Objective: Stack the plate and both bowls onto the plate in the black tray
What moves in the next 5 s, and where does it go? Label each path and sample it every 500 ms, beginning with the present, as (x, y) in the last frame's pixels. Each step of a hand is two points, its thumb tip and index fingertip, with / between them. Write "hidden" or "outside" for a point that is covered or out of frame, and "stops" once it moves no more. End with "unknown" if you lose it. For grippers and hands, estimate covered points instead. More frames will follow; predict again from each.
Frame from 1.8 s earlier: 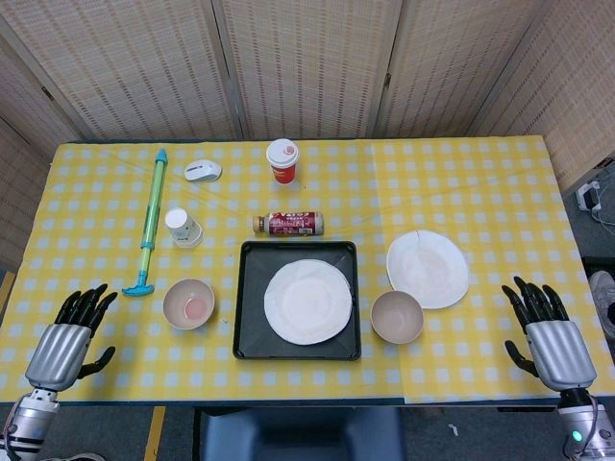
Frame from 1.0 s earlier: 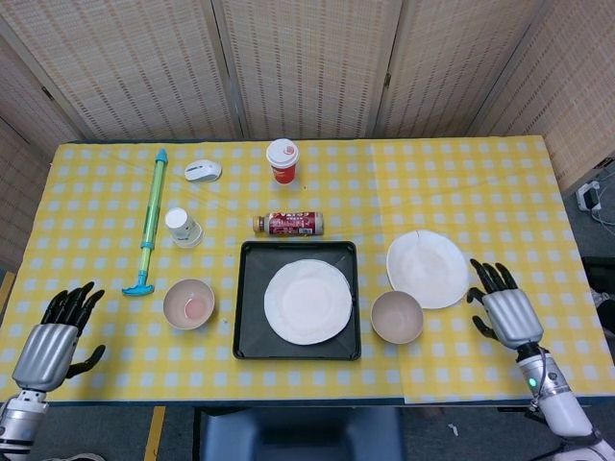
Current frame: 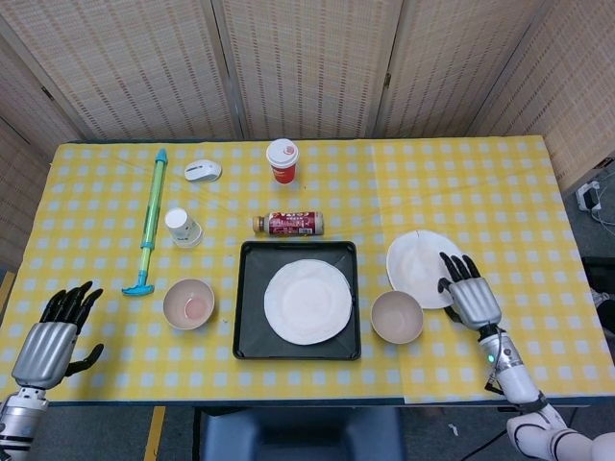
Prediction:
white paper plate: (428, 269) (427, 268) (425, 264) (392, 265) (343, 275) (300, 286) (296, 291) (300, 294) stops
left hand: (101, 345)/(102, 290) (95, 342)/(93, 286) (93, 341)/(91, 285) (96, 343)/(94, 287) (95, 344)/(93, 288) (91, 345)/(88, 289) (92, 347)/(90, 290) (95, 348)/(93, 291) (98, 348)/(98, 292) (102, 347)/(104, 293) (99, 341)/(105, 293)
right hand: (445, 306)/(440, 291) (438, 305)/(433, 292) (440, 297)/(438, 286) (417, 297)/(413, 285) (370, 301)/(366, 291) (324, 307)/(320, 300) (321, 313)/(302, 287) (342, 319)/(313, 278) (381, 332)/(361, 301) (417, 347)/(410, 331) (414, 342)/(407, 331)

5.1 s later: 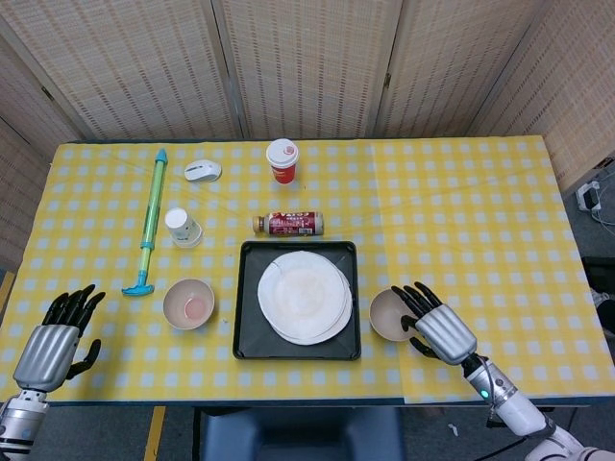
beige bowl: (395, 314) (391, 312) (381, 303) (334, 298) (306, 289) stops
left hand: (98, 340)/(105, 293) (96, 339)/(103, 292) (97, 339)/(104, 293) (96, 338)/(102, 292) (90, 336)/(96, 290) (96, 339)/(102, 293) (110, 347)/(118, 299) (143, 358)/(155, 314) (158, 341)/(168, 312) (168, 337)/(175, 316) (176, 335)/(179, 322)
right hand: (411, 339)/(406, 329) (407, 335)/(406, 330) (401, 327)/(399, 322) (355, 319)/(353, 315) (325, 307)/(322, 303) (335, 312)/(315, 287) (394, 321)/(377, 281) (480, 354)/(469, 304) (481, 351)/(471, 300) (479, 349)/(468, 298) (478, 348)/(465, 296)

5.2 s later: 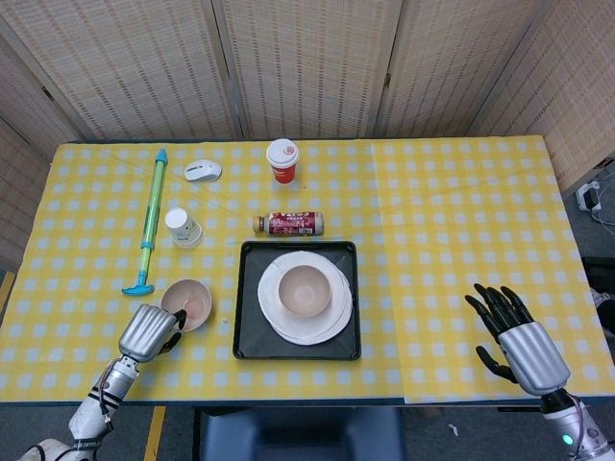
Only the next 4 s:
beige bowl with pink bottom: (186, 304) (192, 302) (201, 304) (217, 304) (234, 299) (286, 294) (304, 290) stops
left hand: (180, 334)/(181, 325) (188, 329)/(189, 321) (194, 329)/(196, 322) (203, 329)/(205, 322) (219, 325)/(221, 318) (266, 317)/(271, 311) (286, 313)/(289, 306) (290, 310)/(303, 294) (227, 314)/(245, 275)
right hand: (478, 348)/(465, 296) (476, 349)/(463, 298) (476, 349)/(462, 298) (476, 349)/(462, 298) (477, 351)/(462, 300) (487, 347)/(478, 294) (495, 345)/(487, 291) (498, 342)/(491, 287) (512, 338)/(508, 283)

